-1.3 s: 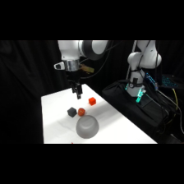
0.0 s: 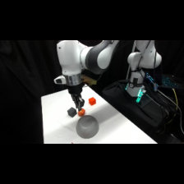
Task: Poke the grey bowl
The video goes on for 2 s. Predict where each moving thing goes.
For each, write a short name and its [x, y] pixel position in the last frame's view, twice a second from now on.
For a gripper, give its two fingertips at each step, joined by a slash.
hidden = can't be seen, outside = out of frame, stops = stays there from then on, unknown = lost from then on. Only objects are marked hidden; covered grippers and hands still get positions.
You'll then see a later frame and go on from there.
robot gripper: [80, 111]/[79, 109] [83, 114]/[82, 113] [86, 120]/[85, 119] [87, 123]/[86, 121] [86, 120]/[85, 119]

